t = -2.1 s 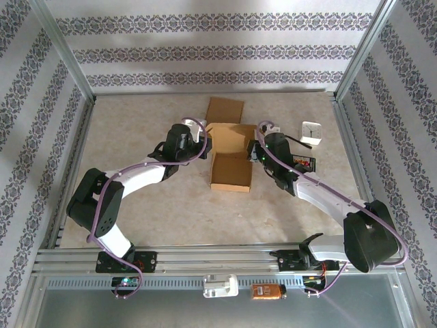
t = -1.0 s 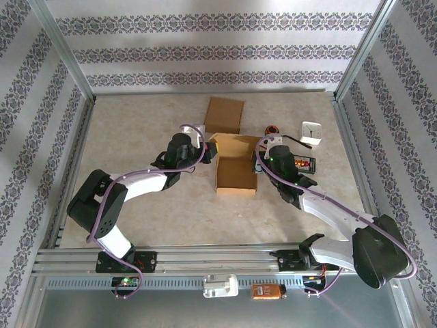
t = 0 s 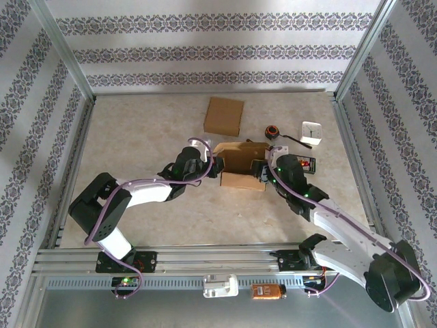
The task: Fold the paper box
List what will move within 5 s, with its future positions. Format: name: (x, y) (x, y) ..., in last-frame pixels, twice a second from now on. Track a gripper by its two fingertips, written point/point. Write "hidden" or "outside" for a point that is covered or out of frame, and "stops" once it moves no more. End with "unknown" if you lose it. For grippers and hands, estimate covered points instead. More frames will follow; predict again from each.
brown cardboard box: (243, 166) (247, 176) (242, 197) (247, 200) (248, 200) (248, 200) (248, 201) (248, 203) (247, 201) (241, 195) (239, 194)
robot's left gripper: (224, 161)/(224, 161) (228, 167)/(231, 168) (223, 175)/(232, 181) (225, 184)/(236, 196) (190, 161)/(204, 164) (209, 178)/(221, 169) (223, 188)/(233, 182) (225, 195)/(229, 192) (225, 192)/(228, 190) (213, 181)/(219, 178) (206, 184)/(219, 179)
robot's right gripper: (254, 162)/(264, 161) (261, 169)/(277, 172) (267, 178)/(282, 180) (270, 170)/(286, 173) (275, 164)/(288, 174) (265, 180)/(277, 191) (267, 186)/(276, 194) (266, 190)/(275, 197) (264, 191)/(272, 197) (252, 180)/(258, 184) (251, 174)/(267, 180)

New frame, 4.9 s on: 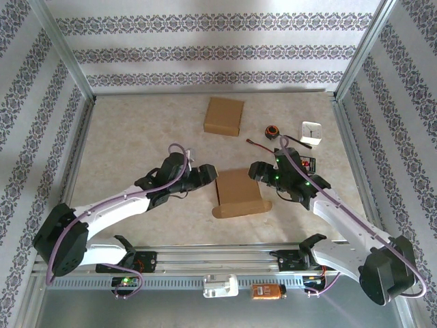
brown cardboard box: (240, 194) (239, 192) (238, 191) (238, 191) (234, 184) (234, 180) (235, 176) (234, 174) (225, 169) (215, 163) (220, 162)
robot's left gripper: (205, 178)/(217, 173) (213, 200)/(222, 196) (212, 190)/(219, 187) (209, 183)/(219, 180) (211, 180)/(223, 175) (206, 178)/(222, 170) (217, 176)/(228, 167) (223, 171)/(229, 166) (208, 163)/(215, 155) (206, 166)/(212, 157) (206, 164)/(213, 151)
robot's right gripper: (252, 170)/(268, 176) (252, 190)/(263, 194) (250, 186)/(262, 192) (256, 184)/(262, 187) (254, 181)/(254, 181) (254, 177)/(254, 177) (254, 175)/(254, 175) (255, 175)/(264, 179) (228, 198)/(241, 175) (226, 178)/(232, 161) (229, 172)/(232, 164)

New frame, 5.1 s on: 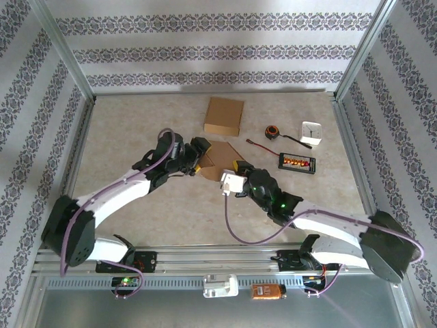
brown cardboard box: (221, 162) (223, 165) (222, 179) (225, 184) stops
robot's left gripper: (203, 161)/(210, 146) (152, 123)/(174, 126) (166, 150)/(183, 169) (170, 156)/(184, 175) (172, 154)/(186, 173) (180, 152)/(195, 167) (194, 164)/(206, 178) (194, 166)/(207, 179) (197, 174)/(206, 180) (199, 178)/(203, 180) (203, 176)/(203, 177)
robot's right gripper: (231, 172)/(234, 164) (242, 167)/(244, 157) (236, 181)/(235, 172) (232, 187)/(231, 172) (229, 170)/(233, 151) (248, 157)/(262, 153) (249, 178)/(259, 174) (249, 175)/(254, 172) (251, 173)/(251, 173) stops

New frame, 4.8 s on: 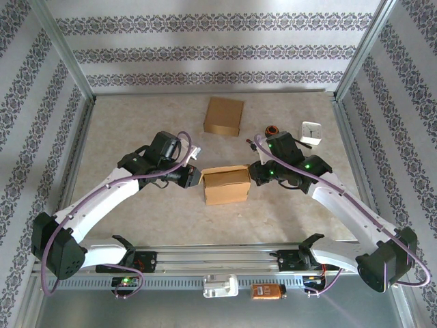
robot's left gripper: (201, 178)/(201, 179) (204, 176)/(205, 177) (204, 176)/(205, 177) (206, 175)/(207, 175) (208, 172)/(208, 172) (208, 171)/(208, 171) (203, 178)/(203, 178) (197, 182)/(203, 181) (193, 176)/(198, 175) (199, 173)/(205, 168) (205, 177)/(208, 174)

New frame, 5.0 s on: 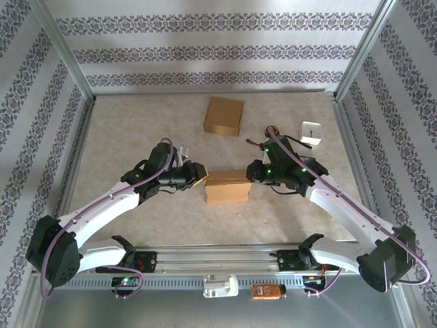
brown cardboard box: (227, 187) (227, 187) (227, 187) (230, 201) (233, 222) (234, 222) (207, 186) (183, 146) (178, 131) stops
robot's left gripper: (205, 177)/(208, 174) (200, 180)/(205, 177) (202, 186)/(209, 183) (204, 197)/(211, 196) (194, 218)/(208, 216) (215, 226)/(223, 223) (193, 181)/(200, 177) (163, 142)/(168, 137) (160, 130)/(166, 125) (147, 121)/(158, 112) (124, 131)/(143, 125)
robot's right gripper: (248, 174)/(251, 174) (246, 175)/(252, 176) (245, 178)/(252, 179) (249, 189)/(254, 190) (252, 212)/(267, 215) (249, 218)/(255, 221) (226, 192)/(232, 195) (191, 144)/(198, 147) (185, 123)/(195, 128) (181, 104)/(201, 110) (232, 107)/(258, 106)

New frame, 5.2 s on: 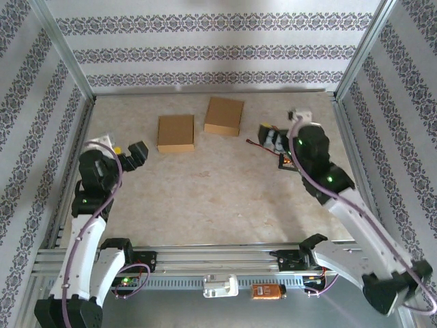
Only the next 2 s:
robot's left gripper: (121, 148)/(143, 143) (115, 172)/(138, 164) (109, 171)/(134, 165) (118, 172)/(142, 168) (127, 157)/(150, 156)
robot's right gripper: (264, 124)/(291, 124) (297, 164)/(321, 170) (282, 154)/(304, 154) (281, 149)/(304, 149) (281, 149)/(304, 149)

